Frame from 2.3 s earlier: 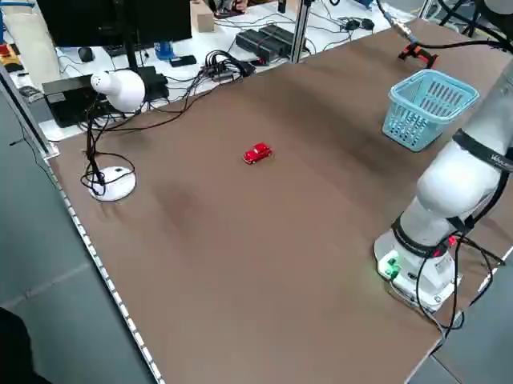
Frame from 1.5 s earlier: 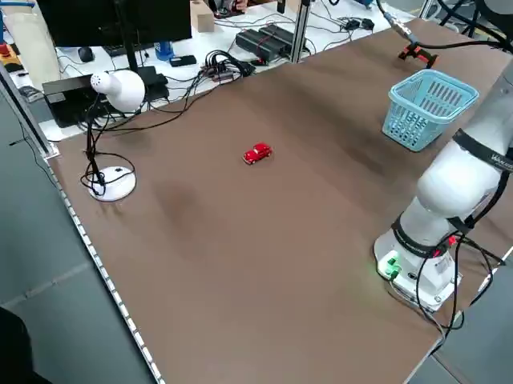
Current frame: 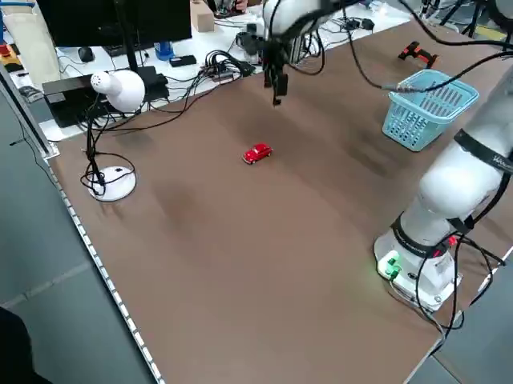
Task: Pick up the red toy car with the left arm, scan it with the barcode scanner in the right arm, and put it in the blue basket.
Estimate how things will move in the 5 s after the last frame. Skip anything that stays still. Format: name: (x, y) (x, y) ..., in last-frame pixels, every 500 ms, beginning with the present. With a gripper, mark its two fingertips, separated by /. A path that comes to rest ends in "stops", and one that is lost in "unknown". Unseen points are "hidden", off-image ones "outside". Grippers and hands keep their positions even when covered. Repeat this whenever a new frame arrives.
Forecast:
red toy car: (257, 154) (257, 154) (257, 154) (258, 153) (258, 153) (258, 153) (276, 122) (294, 91) (315, 67) (338, 46) (358, 43)
red and black stand: (418, 54) (418, 54) (418, 54) (418, 54) (418, 54) (418, 54) (418, 54) (418, 54) (417, 54) (417, 53) (413, 41)
black robot gripper: (268, 86)/(277, 105) (259, 115)/(272, 131) (253, 131)/(268, 146) (252, 138)/(265, 150) (253, 143)/(264, 153) (254, 148)/(263, 156) (272, 118)/(281, 125) (291, 87)/(300, 95) (312, 63)/(321, 70) (334, 42)/(344, 48) (354, 40)/(365, 45)

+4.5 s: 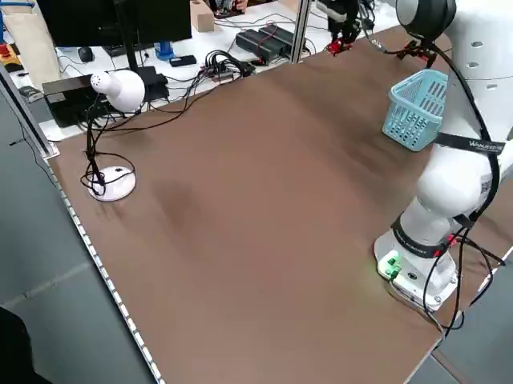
red toy car: (338, 46) (358, 43) (365, 42) (368, 43) (370, 43) (370, 43) (371, 42) (371, 42) (390, 48) (412, 60) (431, 81)
red and black stand: (417, 53) (413, 41) (409, 34) (407, 30) (407, 29) (407, 28) (407, 28) (407, 28) (414, 30) (420, 28) (424, 17)
black robot gripper: (334, 42)/(344, 48) (354, 40)/(365, 45) (360, 39)/(372, 43) (363, 38)/(375, 43) (365, 38)/(377, 44) (366, 38)/(379, 44) (367, 38)/(379, 43) (367, 38)/(379, 43) (386, 44)/(398, 48) (407, 56)/(420, 60) (426, 77)/(439, 81)

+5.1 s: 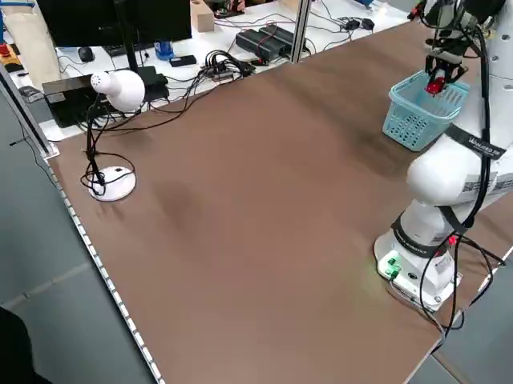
red toy car: (435, 85) (432, 95) (428, 104) (425, 113) (422, 117) (421, 120) stops
red and black stand: (425, 15) (419, 31) (414, 46) (412, 51) stops
black robot gripper: (430, 81)/(442, 85) (426, 91)/(438, 95) (422, 101)/(434, 106) (419, 109)/(431, 114) (417, 113)/(429, 118) (416, 115)/(429, 120) (415, 116)/(429, 122) (417, 107)/(430, 113) (420, 95)/(431, 102) (407, 72)/(416, 80) (382, 41)/(390, 51)

